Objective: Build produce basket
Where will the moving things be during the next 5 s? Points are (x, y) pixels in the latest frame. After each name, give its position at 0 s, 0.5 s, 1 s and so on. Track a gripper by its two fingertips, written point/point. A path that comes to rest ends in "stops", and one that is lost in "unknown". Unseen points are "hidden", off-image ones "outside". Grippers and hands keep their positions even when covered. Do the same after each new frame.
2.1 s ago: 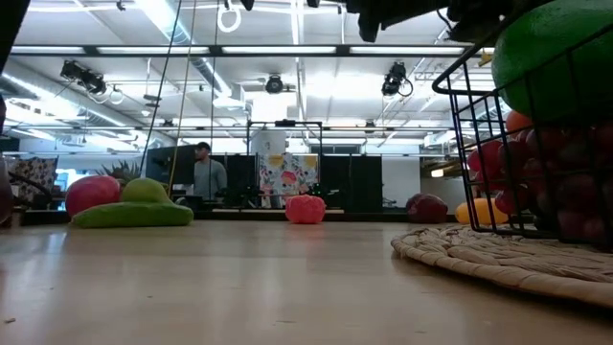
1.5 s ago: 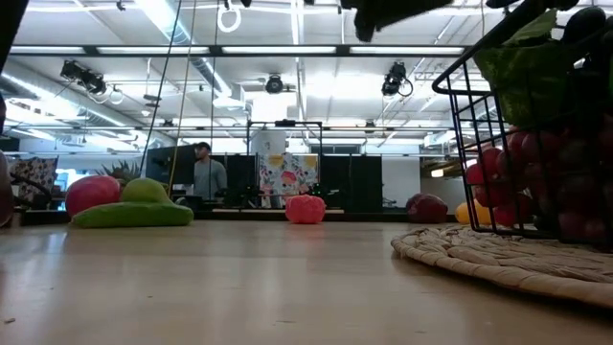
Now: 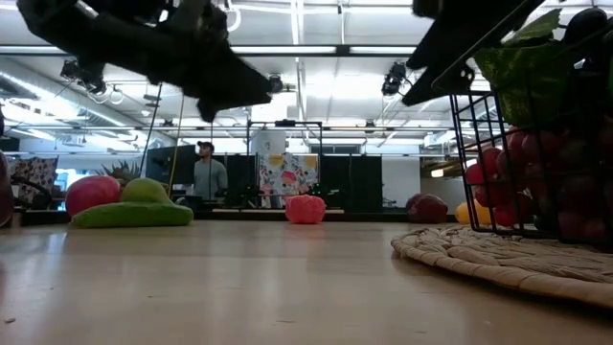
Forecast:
red bell pepper: (305, 210) (305, 210) (305, 210) (305, 210) (305, 210) (305, 210) (306, 210) (306, 210) (304, 209) (304, 196) (306, 176)
robot's left gripper: (272, 99)/(273, 87) (259, 118)/(261, 108) (264, 55)/(268, 48) (254, 87)/(258, 82) (248, 92)/(251, 88) (247, 97)/(250, 93) (251, 94)/(253, 89) (253, 91)/(255, 86) (253, 92)/(255, 86) stops
robot's right gripper: (407, 70)/(404, 104) (348, 100)/(361, 116) (301, 128)/(318, 139) (300, 166)/(321, 170) (296, 163)/(320, 169) (290, 186)/(315, 187) (298, 196)/(323, 198) (297, 197)/(321, 199) (295, 200)/(319, 205) (295, 200)/(314, 202) (305, 162)/(322, 167)

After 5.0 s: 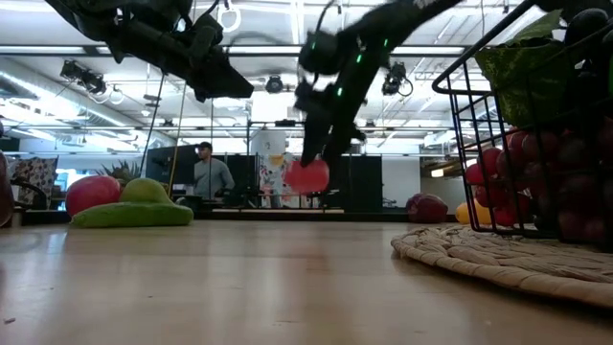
red bell pepper: (306, 176) (411, 106) (516, 36) hidden hidden hidden hidden hidden hidden hidden hidden
robot's left gripper: (252, 96)/(253, 90) (251, 97)/(253, 91) (253, 94)/(254, 89) (253, 94)/(255, 88) (255, 92)/(256, 86) (255, 91)/(256, 85) (255, 91)/(256, 85) (255, 92)/(256, 86) (255, 81)/(257, 77) (252, 78)/(254, 75) (248, 80)/(250, 78)
robot's right gripper: (305, 162)/(322, 167) (390, 46)/(403, 68) outside/(532, 19) outside outside (490, 60)/(503, 67) (458, 113)/(473, 108) (474, 130)/(486, 127) (527, 152)/(551, 152) (556, 168)/(583, 160) (550, 198)/(588, 187)

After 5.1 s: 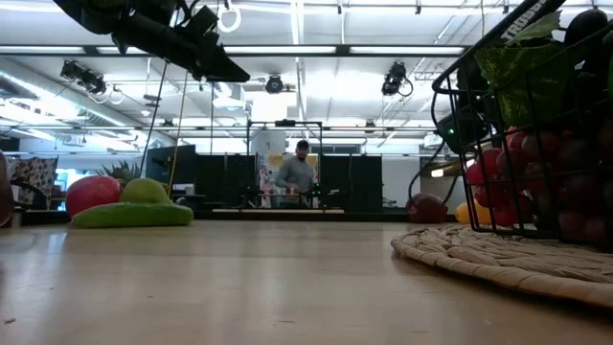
green bell pepper: hidden hidden hidden hidden (478, 119) (554, 24) hidden hidden hidden hidden hidden
robot's left gripper: (247, 80)/(250, 78) (247, 79)/(250, 77) (247, 82)/(249, 80) (249, 88)/(251, 84) (261, 124)/(263, 120) (262, 137)/(265, 131) (266, 132)/(268, 126) stops
robot's right gripper: (557, 203)/(597, 190) (554, 228)/(599, 215) (551, 225)/(580, 215) (542, 210)/(559, 205) (466, 124)/(477, 127) (553, 31)/(556, 48) outside outside (460, 80)/(471, 79) (453, 135)/(457, 133) (474, 144)/(472, 141)

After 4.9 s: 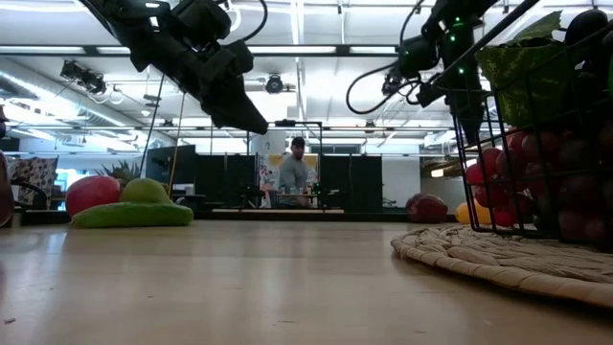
yellow mango: (482, 212) (482, 212) (482, 212) (482, 212) (479, 212) (473, 212) (473, 212) (464, 209) (482, 210) stops
robot's left gripper: (266, 132)/(267, 127) (266, 133)/(266, 128) (265, 134)/(266, 129) (270, 127)/(271, 122) (279, 113)/(281, 107) stops
robot's right gripper: (471, 144)/(470, 140) (485, 161)/(485, 159) (492, 186)/(486, 179) (501, 200)/(494, 192) (494, 210)/(491, 199) (482, 210)/(481, 200) (484, 211)/(482, 200) (493, 215)/(491, 213) (488, 179)/(486, 176) (477, 176)/(474, 169) (463, 195)/(479, 186)

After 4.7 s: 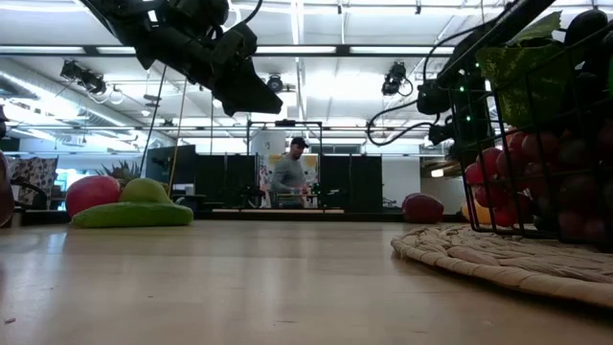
yellow mango: (484, 211) (484, 211) (487, 211) (485, 211) (478, 212) (470, 212) stops
robot's right gripper: (471, 184)/(479, 174) (461, 194)/(478, 185) (463, 194)/(482, 185) (473, 207)/(498, 199) (473, 207)/(497, 197) (474, 202)/(493, 193) (472, 192)/(482, 181) (478, 195)/(482, 185) (475, 193)/(478, 185) (480, 192)/(486, 184) (483, 193)/(487, 184)

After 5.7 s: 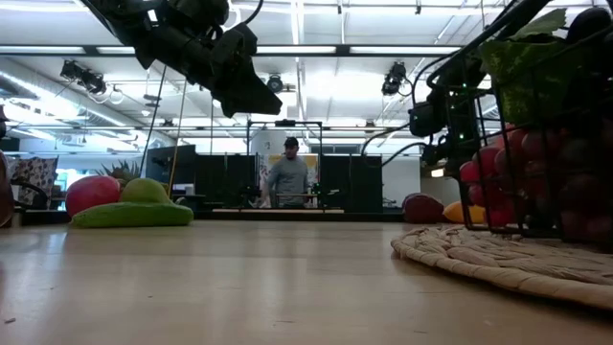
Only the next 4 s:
yellow mango: (470, 212) (470, 212) (470, 212) (468, 211) (469, 205) (465, 155) (493, 81) (569, 38) hidden
robot's left gripper: (280, 113)/(281, 106) (280, 113)/(281, 106) (280, 113)/(281, 106) (280, 113)/(281, 106) (280, 113)/(281, 106) (280, 112)/(281, 106) (282, 109)/(282, 101) (274, 37)/(257, 23) (293, 23)/(280, 6)
robot's right gripper: (472, 202)/(476, 195) (465, 206)/(472, 197) (476, 211)/(482, 199) (481, 219)/(485, 210) (486, 210)/(489, 202) (474, 161)/(481, 157) (494, 78)/(497, 88) outside outside

